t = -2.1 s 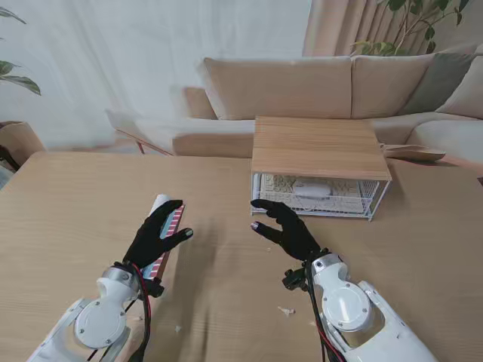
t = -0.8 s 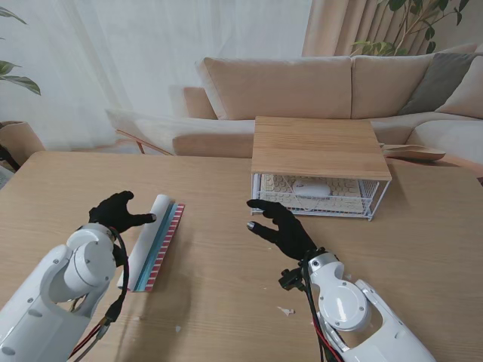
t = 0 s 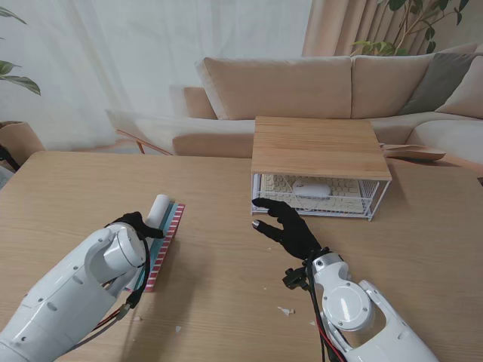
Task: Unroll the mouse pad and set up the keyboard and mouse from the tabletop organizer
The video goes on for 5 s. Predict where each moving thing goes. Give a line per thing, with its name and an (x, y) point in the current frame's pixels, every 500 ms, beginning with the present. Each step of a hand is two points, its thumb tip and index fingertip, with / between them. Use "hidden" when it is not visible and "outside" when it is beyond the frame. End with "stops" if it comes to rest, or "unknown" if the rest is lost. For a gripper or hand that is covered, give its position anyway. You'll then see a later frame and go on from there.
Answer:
blue striped mouse pad: (154, 243) (155, 243) (155, 243) (151, 244) (149, 245) (156, 224) (174, 209) (194, 212) (216, 227) (226, 236) (232, 241)
left robot hand: (162, 235)/(141, 219) (161, 240)/(144, 222) (158, 242)/(143, 221) (157, 241)/(143, 220) (154, 245)/(143, 222) (155, 228)/(145, 200) (167, 218)/(156, 187) (189, 228)/(173, 195) (209, 246)/(191, 212) (221, 250)/(200, 220) (228, 247)/(206, 223)
right robot hand: (254, 223)/(253, 201) (256, 222)/(255, 200) (257, 221)/(256, 199) (257, 220)/(257, 199) (257, 220)/(257, 198) (257, 221)/(258, 199) (248, 226)/(252, 202) (237, 228)/(243, 203) (239, 220)/(249, 199) (242, 221)/(249, 202) (244, 225)/(250, 207)

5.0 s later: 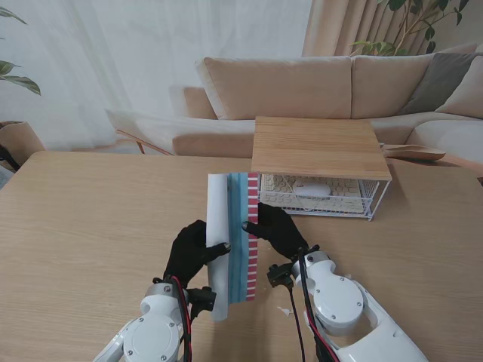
blue striped mouse pad: (232, 241) (237, 241) (241, 262) (238, 271) (237, 276) (236, 278) (239, 278) (243, 278) (239, 278) (236, 277) (232, 277)
left robot hand: (228, 247)/(206, 223) (232, 247)/(211, 225) (235, 260)/(217, 246) (234, 268)/(217, 252) (228, 273)/(216, 257) (219, 276)/(214, 262) (222, 273)/(225, 260) (226, 270)/(240, 256) (225, 269)/(240, 257) (208, 269)/(224, 263) (201, 272)/(218, 265)
right robot hand: (244, 225)/(250, 207) (246, 226)/(254, 209) (251, 246)/(257, 227) (252, 254)/(258, 236) (252, 256)/(257, 240) (251, 254)/(256, 241) (250, 258)/(254, 243) (255, 257)/(258, 241) (256, 256)/(260, 240) stops

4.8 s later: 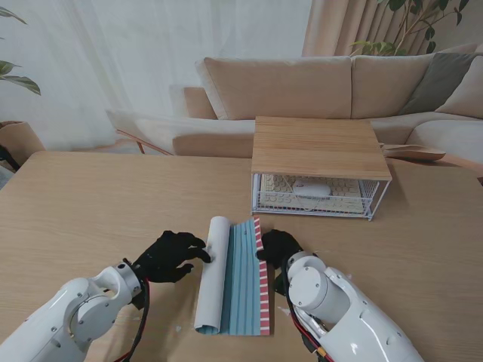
blue striped mouse pad: (234, 277) (229, 277) (222, 277) (220, 276) (217, 277) (197, 278) (195, 276) (207, 276) (244, 276) (278, 279) (313, 281)
left robot hand: (192, 267)/(209, 260) (217, 281)/(233, 274) (183, 271)/(198, 266) (190, 269)/(205, 264) (183, 280)/(196, 274) (128, 268)/(137, 264) (154, 247)/(163, 238) (169, 240)/(177, 229) (171, 241)/(179, 227) (175, 240)/(182, 226) (180, 240)/(184, 224)
right robot hand: (257, 254)/(261, 239) (259, 253)/(263, 238) (259, 253)/(263, 238) (258, 253)/(263, 238) (257, 253)/(262, 238) (257, 254)/(261, 238) (257, 251)/(260, 234) (270, 253)/(266, 232) (306, 252)/(300, 229) (340, 262)/(336, 235) (375, 271)/(371, 242)

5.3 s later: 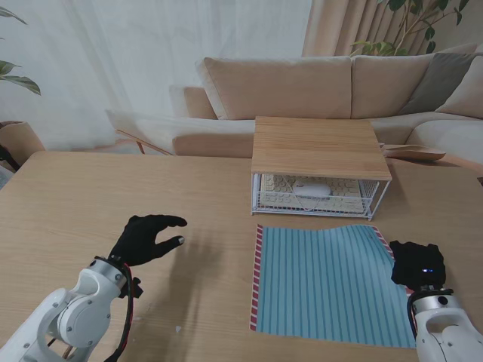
blue striped mouse pad: (332, 283) (343, 285) (352, 286) (358, 287) stops
left robot hand: (182, 240)/(186, 223) (181, 240)/(184, 224) (180, 240)/(184, 224) (180, 241)/(183, 224) (179, 240)/(183, 224) (176, 236)/(180, 220) (169, 229)/(172, 213) (167, 227)/(170, 211) stops
right robot hand: (394, 277)/(391, 245) (405, 279)/(403, 246) (413, 281)/(412, 247) (418, 280)/(419, 242) (408, 271)/(412, 227) (361, 245)/(356, 212) (310, 222)/(302, 194) (301, 214)/(295, 188) (296, 211)/(292, 188) (293, 210)/(289, 189) (294, 209)/(290, 192)

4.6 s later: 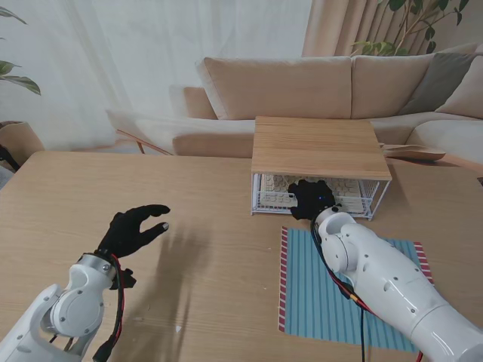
white wire drawer: (312, 185) (312, 187) (314, 192) (315, 198) (316, 204) (317, 207) (318, 210) (319, 214) (320, 216) (320, 221) (320, 225)
cream keyboard: (312, 191) (312, 193) (313, 198) (314, 205) (314, 210) (315, 213) (315, 217) (315, 221) (316, 223) (315, 229) (315, 234)
white computer mouse: hidden hidden hidden hidden hidden hidden hidden (314, 221) (314, 222) (313, 228) (313, 233)
right robot hand: (292, 210)/(289, 189) (294, 208)/(290, 192) (296, 213)/(290, 199) (295, 219)/(289, 207) (296, 225)/(290, 213) (299, 229)/(292, 217) (299, 234)/(291, 222) (300, 240)/(292, 227) (302, 244)/(294, 230) (300, 251)/(290, 238) (301, 256)/(289, 242)

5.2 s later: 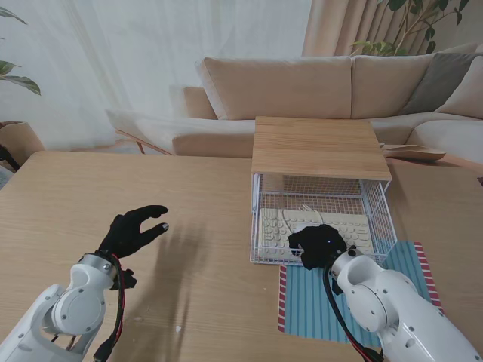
white computer mouse: (313, 233) (313, 233) (313, 233) (313, 233) (313, 233) (313, 233) (313, 232) (315, 228) (315, 225) stops
right robot hand: (302, 257)/(290, 242) (299, 251)/(288, 231) (312, 239)/(301, 207) (312, 245)/(298, 212) (313, 246)/(298, 215) (312, 247)/(297, 218) (314, 247)/(297, 217) (316, 242)/(297, 215) (316, 239)/(297, 213) stops

